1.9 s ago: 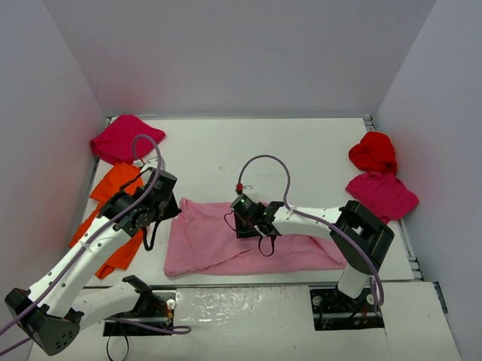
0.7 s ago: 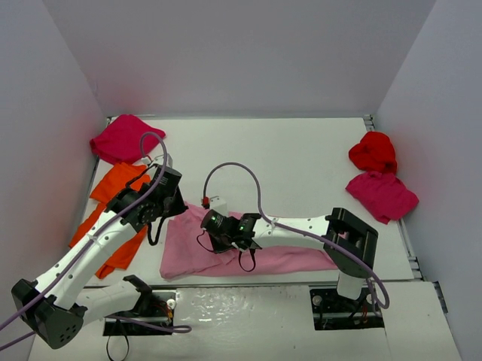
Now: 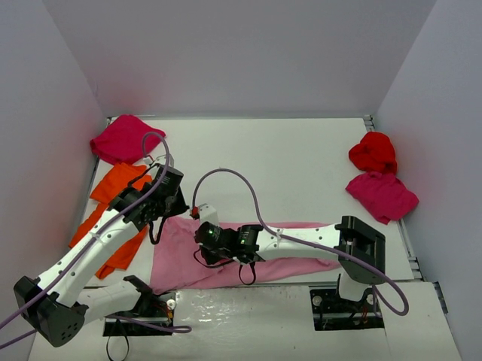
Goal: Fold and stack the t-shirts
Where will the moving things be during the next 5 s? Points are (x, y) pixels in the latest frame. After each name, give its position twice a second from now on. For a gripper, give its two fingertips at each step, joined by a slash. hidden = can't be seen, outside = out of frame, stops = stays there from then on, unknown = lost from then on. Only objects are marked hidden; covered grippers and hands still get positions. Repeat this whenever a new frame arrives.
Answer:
light pink t-shirt: (233, 253) (233, 253) (232, 253) (233, 253) (233, 254) (233, 254) (232, 251) (229, 232) (236, 204) (245, 193) (245, 193)
robot's left gripper: (181, 206)/(184, 205) (182, 206)/(184, 205) (185, 208)/(187, 207) (197, 208)/(199, 207) (222, 226)/(223, 225) (225, 235)/(227, 235) (222, 228)/(224, 228) (211, 205)/(213, 205) (194, 187)/(196, 186) (188, 217)/(195, 215) (193, 224)/(199, 217)
robot's right gripper: (202, 254)/(204, 253) (196, 251)/(199, 250) (190, 260)/(206, 250) (263, 196)/(265, 196) (271, 211)/(273, 211) (252, 225)/(254, 225) (242, 232)/(244, 232) (233, 212)/(235, 211) (246, 180)/(248, 180) (256, 175)/(258, 175) (256, 175)/(258, 175)

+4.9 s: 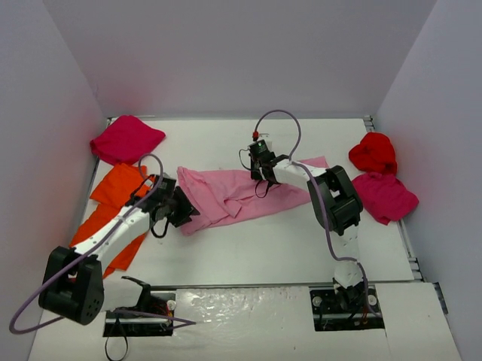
robot's left gripper: (190, 218)/(197, 213) (201, 215)/(205, 208) (195, 183)/(201, 176) (194, 215)/(199, 207) (198, 198)/(203, 191) (190, 196)/(195, 188) (190, 204)/(195, 197) (187, 197)/(192, 190) (190, 198)/(196, 192) (192, 196)/(197, 189) (200, 194)/(201, 193)

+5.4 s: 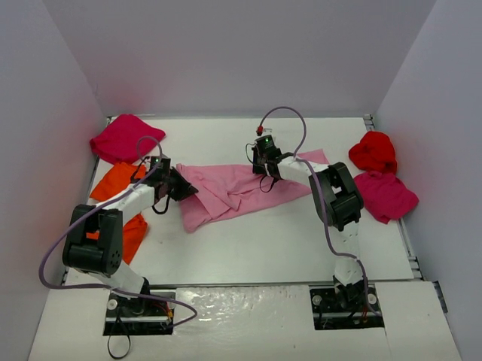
robot's left gripper: (196, 192)/(197, 190) (189, 195)/(190, 194) (174, 194)/(176, 192) (174, 196)/(175, 195) (168, 200)/(180, 185) (188, 219)/(198, 203) (188, 213)/(199, 197) (193, 204)/(194, 202) (190, 207)/(191, 204) (184, 221)/(193, 210) (185, 225)/(194, 213)

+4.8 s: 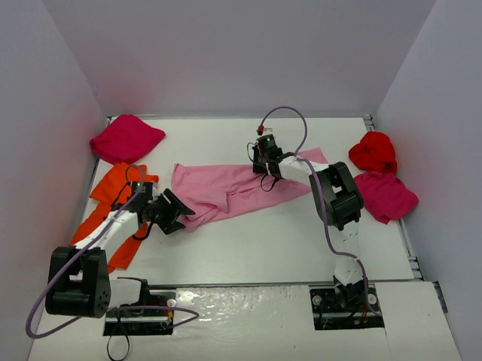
robot's left gripper: (184, 225)/(193, 213) (185, 217)/(194, 205) (185, 214)/(194, 203) (186, 219)/(195, 207) (187, 218)/(194, 208) (190, 213)/(194, 208) (191, 209)/(192, 207) (190, 209)/(191, 208) (187, 217)/(188, 215) (181, 215)/(182, 214) (178, 217)/(181, 212)

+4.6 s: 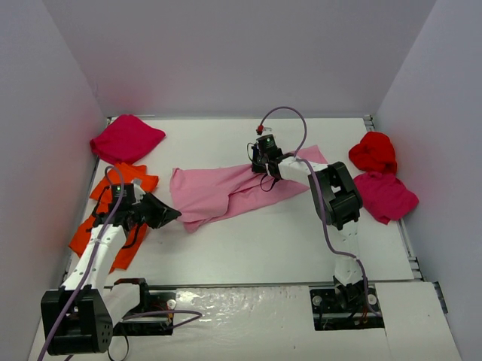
light pink t-shirt: (242, 189) (242, 189) (244, 191) (249, 197) (258, 200) (263, 202) (263, 202) (263, 202) (263, 202) (260, 199) (250, 197)
robot's left gripper: (179, 214)/(180, 213) (176, 222)/(184, 210) (179, 214)/(184, 206) (194, 204)/(199, 198) (212, 200)/(217, 196) (245, 184)/(249, 182) (237, 196)/(239, 196) (222, 189)/(223, 189) (210, 184)/(211, 184) (212, 187)/(214, 187) (179, 184)/(180, 183)
robot's right gripper: (252, 169)/(254, 169) (252, 169)/(254, 169) (252, 169)/(254, 169) (257, 183)/(263, 182) (264, 190)/(290, 187) (279, 174)/(305, 174) (298, 182)/(300, 182) (297, 185)/(299, 185) stops

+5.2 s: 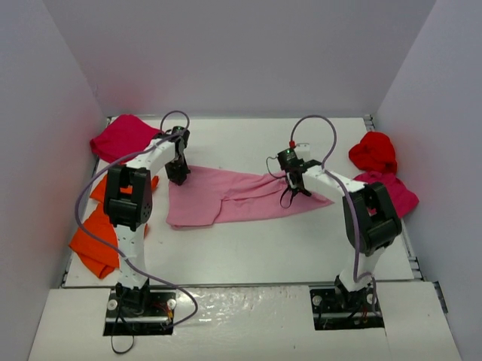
light pink t-shirt: (244, 196) (246, 196) (248, 195) (250, 194) (254, 194) (257, 194) (259, 194) (258, 194) (259, 194) (259, 193) (258, 189)
robot's left gripper: (178, 185)/(180, 184) (201, 177)/(202, 177) (204, 185)/(206, 185) (200, 185)/(202, 185) (194, 183)/(196, 183) (191, 183)/(193, 183) (207, 190)/(208, 190) (209, 199)/(211, 198) (209, 198)/(211, 197) (208, 181)/(210, 180) (212, 168)/(214, 168)
robot's right gripper: (301, 188)/(303, 188) (311, 179)/(313, 179) (312, 185)/(314, 185) (323, 181)/(325, 181) (334, 180)/(336, 181) (326, 179)/(339, 182) (300, 176)/(302, 177) (295, 181)/(303, 182) (305, 185)/(311, 186) (277, 192)/(280, 192) (284, 198)/(286, 198)

